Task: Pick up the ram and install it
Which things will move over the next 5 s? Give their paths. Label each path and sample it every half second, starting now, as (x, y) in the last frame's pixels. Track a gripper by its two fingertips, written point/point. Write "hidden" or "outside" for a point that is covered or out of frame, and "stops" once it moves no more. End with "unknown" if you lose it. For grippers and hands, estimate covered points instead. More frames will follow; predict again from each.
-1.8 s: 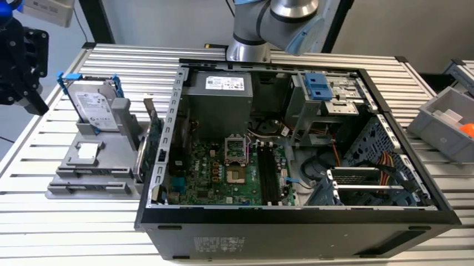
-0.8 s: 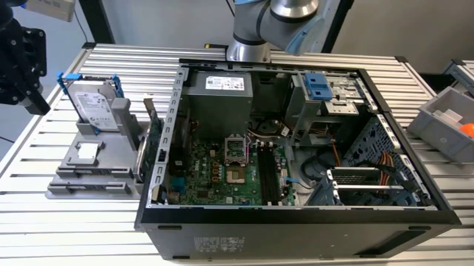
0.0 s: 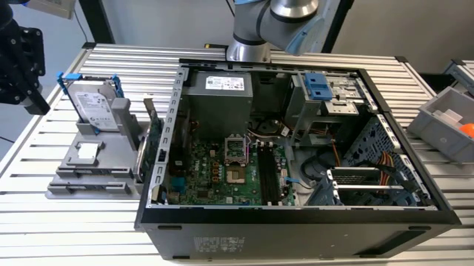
gripper: (42, 110)/(42, 110) (41, 110)/(41, 110) (41, 110)/(41, 110) (41, 110)/(41, 110) (41, 110)/(41, 110) (42, 105)/(38, 113) (47, 82)/(23, 128) stops

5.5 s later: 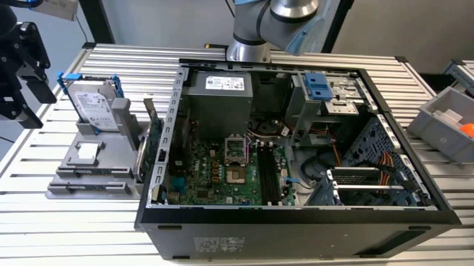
gripper: (51, 86)/(25, 131) (52, 89)/(27, 134) (54, 91)/(29, 136) (56, 94)/(31, 139) (57, 97)/(33, 142) (58, 98)/(34, 142) stops

